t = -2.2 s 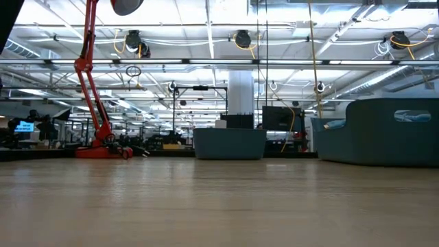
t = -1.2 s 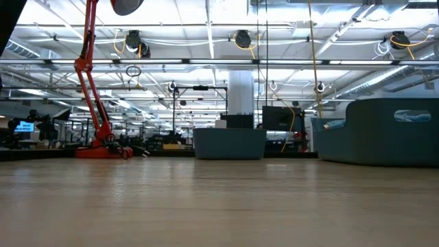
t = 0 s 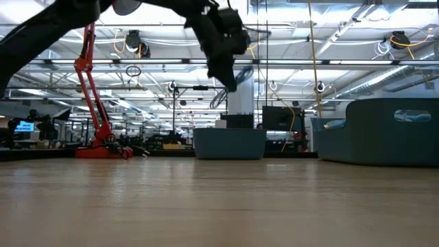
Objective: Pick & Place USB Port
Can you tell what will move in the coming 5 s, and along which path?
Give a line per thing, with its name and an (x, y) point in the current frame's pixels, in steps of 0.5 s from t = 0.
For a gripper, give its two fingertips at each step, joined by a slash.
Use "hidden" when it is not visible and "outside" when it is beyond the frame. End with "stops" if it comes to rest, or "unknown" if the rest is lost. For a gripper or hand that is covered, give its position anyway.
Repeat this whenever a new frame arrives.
coiled grey USB cable: (231, 88) (234, 117) hidden hidden hidden hidden hidden hidden hidden hidden hidden
robot's left gripper: (238, 74)/(239, 73) (238, 109)/(238, 109) (235, 115)/(236, 115) (231, 116)/(233, 116) (230, 107)/(233, 107) (232, 29)/(236, 23) outside outside stops
robot's right gripper: outside outside outside outside outside outside outside outside (374, 5)/(374, 5) (366, 34)/(366, 34) (360, 58)/(360, 58)

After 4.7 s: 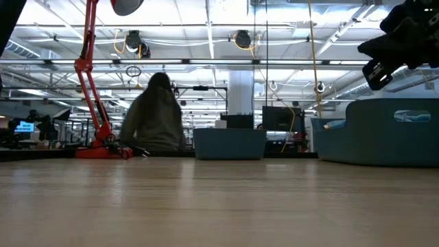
robot's left gripper: outside outside outside outside (247, 25)/(247, 25) (190, 35)/(190, 35) (142, 40)/(142, 40) (128, 64)/(128, 64) (126, 82)/(126, 81) (127, 88)/(128, 87) (119, 77)/(118, 76)
robot's right gripper: (362, 43)/(362, 43) (356, 64)/(356, 64) (348, 70)/(348, 70) (342, 76)/(342, 76) stops

